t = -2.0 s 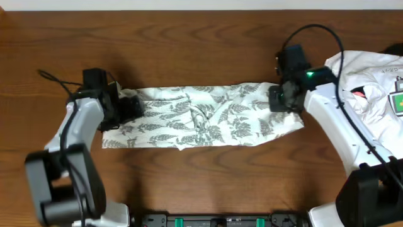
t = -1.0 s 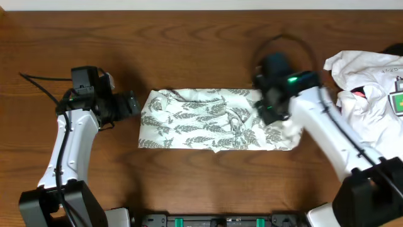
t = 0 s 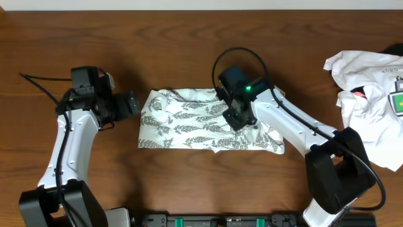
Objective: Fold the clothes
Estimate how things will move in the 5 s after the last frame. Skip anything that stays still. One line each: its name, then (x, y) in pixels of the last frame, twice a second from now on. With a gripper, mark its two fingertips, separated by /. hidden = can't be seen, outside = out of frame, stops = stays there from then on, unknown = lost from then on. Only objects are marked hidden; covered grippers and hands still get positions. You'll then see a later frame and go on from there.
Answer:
robot's right gripper: (236, 121)/(240, 118) (228, 115)/(235, 110) (228, 108)/(247, 97) (242, 109)/(264, 96) (233, 111)/(257, 98) (204, 112)/(222, 85) (249, 120)/(278, 106) (257, 108)/(288, 110) (257, 114)/(286, 119) (256, 111)/(283, 116) (264, 101)/(264, 101)

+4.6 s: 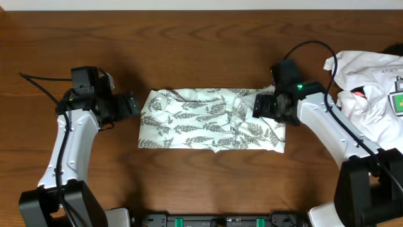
robot's left gripper: (110, 113)/(137, 103) (110, 113)/(137, 103) (110, 113)/(137, 103) (110, 113)/(137, 103) (110, 113)/(137, 103) (110, 113)/(137, 103) (110, 114)/(137, 104) (110, 114)/(137, 104) (112, 114)/(138, 104) (127, 117)/(149, 108) (137, 116)/(156, 107)
robot's right gripper: (256, 112)/(282, 118) (261, 96)/(261, 96) (244, 96)/(244, 96) (228, 113)/(238, 109) (232, 92)/(249, 85) (259, 81)/(264, 81) (248, 94)/(257, 94) (256, 79)/(269, 78) (237, 112)/(248, 109) (232, 124)/(242, 121) (232, 124)/(242, 121)

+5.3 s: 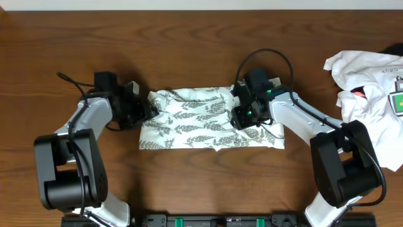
white fern-print garment: (213, 117) (212, 117) (184, 116) (152, 113) (132, 108) (137, 105) (149, 105) (151, 105) (152, 107) (154, 110) (156, 111)
robot's left gripper: (146, 117)/(158, 112) (152, 119)/(152, 119) (113, 117)/(113, 116) (82, 109)/(82, 109) (56, 88)/(57, 87) (120, 69)/(121, 68) (160, 84)/(161, 84) (152, 78)/(153, 78) (157, 90)/(157, 90) (184, 103)/(188, 102) (167, 92)/(170, 91)
robot's right gripper: (232, 124)/(242, 121) (232, 123)/(242, 120) (229, 111)/(243, 107) (238, 99)/(253, 95) (245, 101)/(259, 98) (245, 103)/(259, 99) (246, 104)/(260, 101) (246, 105)/(260, 101) (246, 104)/(260, 101) (246, 104)/(260, 101) (243, 108)/(256, 103)

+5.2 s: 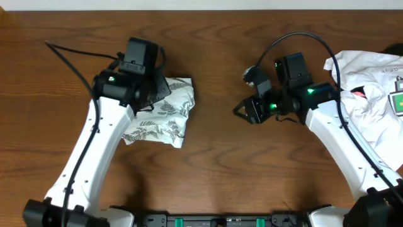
white fern-print garment: (157, 111) (162, 113) (164, 113) (162, 113) (161, 113) (162, 114) (161, 114) (161, 114) (162, 113) (164, 110) (167, 102)
robot's left gripper: (155, 91)/(158, 90) (172, 124)/(172, 124) (173, 126)/(174, 126) (138, 97)/(140, 96) (137, 107)/(138, 107) (148, 123)/(149, 123) (145, 120)/(145, 120) (130, 109)/(140, 104) (146, 135)/(157, 124) (150, 144)/(159, 130) (153, 126)/(162, 111)
robot's right gripper: (233, 112)/(242, 107) (220, 117)/(227, 110) (220, 119)/(227, 111) (212, 103)/(214, 100) (174, 93)/(174, 91) (173, 105)/(177, 103) (176, 103)/(181, 100) (196, 70)/(200, 64) (218, 100)/(226, 97) (221, 101)/(229, 97) (221, 102)/(229, 98)

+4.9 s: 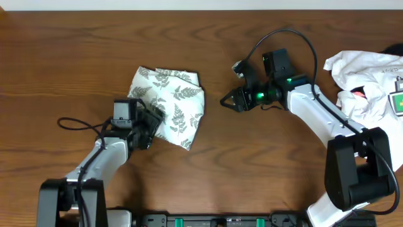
white fern-print garment: (166, 106) (172, 88) (172, 86) (170, 84) (124, 87) (89, 92) (70, 95) (70, 95) (72, 96) (77, 97) (82, 98)
robot's left gripper: (152, 131)/(161, 115) (155, 107)/(162, 93) (155, 101)/(165, 88) (157, 93)/(158, 93) (108, 100)/(108, 100) (65, 120)/(65, 119) (55, 118)/(60, 99) (56, 133)/(64, 107) (63, 76)/(83, 55) (78, 64)/(100, 50) (102, 81)/(124, 69)
robot's right gripper: (221, 102)/(229, 98) (221, 103)/(230, 99) (226, 95)/(235, 90) (229, 99)/(238, 95) (229, 101)/(238, 97) (230, 101)/(239, 98) (230, 101)/(240, 97) (231, 101)/(240, 97) (232, 102)/(241, 99) stops

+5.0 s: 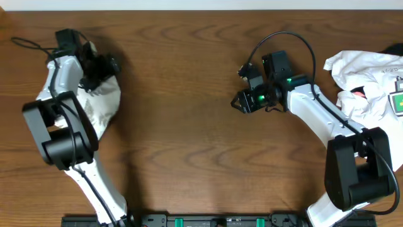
white fern-print garment: (82, 98) (93, 126) (88, 125) (84, 124) (83, 123) (81, 115) (78, 106) (76, 103) stops
robot's left gripper: (102, 81)/(124, 69) (123, 124)/(146, 112) (114, 116)/(139, 107) (90, 96)/(119, 84) (80, 139)/(102, 118) (89, 138)/(106, 122) (71, 120)/(96, 106) (75, 117)/(101, 104) (79, 119)/(108, 105) (124, 107)/(154, 106) (124, 111)/(155, 111)
robot's right gripper: (232, 104)/(241, 101) (232, 106)/(242, 102) (232, 108)/(243, 104) (232, 107)/(243, 104) (237, 107)/(238, 106) (238, 107)/(238, 107) (238, 108)/(238, 108) (236, 109)/(240, 108) (231, 105)/(253, 98) (277, 87)/(305, 89) (293, 100)/(327, 103)

